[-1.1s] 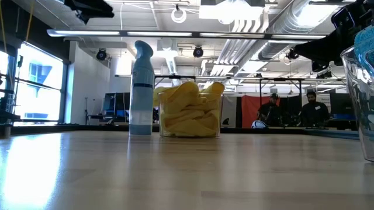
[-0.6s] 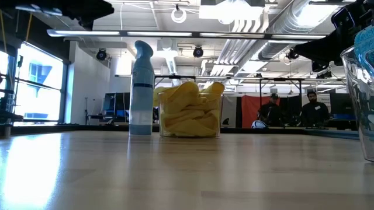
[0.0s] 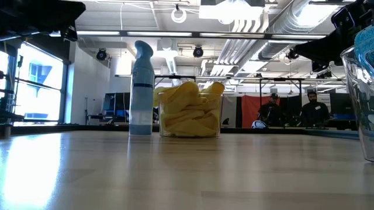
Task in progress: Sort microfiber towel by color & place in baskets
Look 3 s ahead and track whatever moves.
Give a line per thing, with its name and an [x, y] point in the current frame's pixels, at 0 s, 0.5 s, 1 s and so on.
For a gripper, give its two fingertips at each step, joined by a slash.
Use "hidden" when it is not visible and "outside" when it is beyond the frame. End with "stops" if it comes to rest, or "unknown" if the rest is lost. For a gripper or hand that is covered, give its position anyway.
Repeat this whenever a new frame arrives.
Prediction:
robot's left gripper: outside [84, 4]/[84, 4] [91, 39]/[91, 39] stops

